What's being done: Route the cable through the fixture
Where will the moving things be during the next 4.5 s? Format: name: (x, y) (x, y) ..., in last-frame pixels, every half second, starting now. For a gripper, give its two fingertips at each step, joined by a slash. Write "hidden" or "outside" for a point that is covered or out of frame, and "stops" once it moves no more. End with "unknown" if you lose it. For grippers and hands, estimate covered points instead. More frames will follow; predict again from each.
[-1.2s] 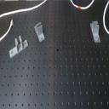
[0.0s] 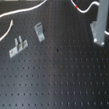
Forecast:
white cable with red marking: (95, 3) (94, 12) (93, 18) (92, 21) (91, 24) (91, 24) (91, 25) (89, 27) (85, 29) (83, 29)
robot gripper: outside outside (94, 25)/(96, 23) (92, 26)/(94, 24) (90, 26)/(92, 25) (90, 27)/(92, 25) (90, 28)/(92, 26) (87, 28)/(89, 26) (83, 29)/(85, 27) (80, 30)/(82, 28)

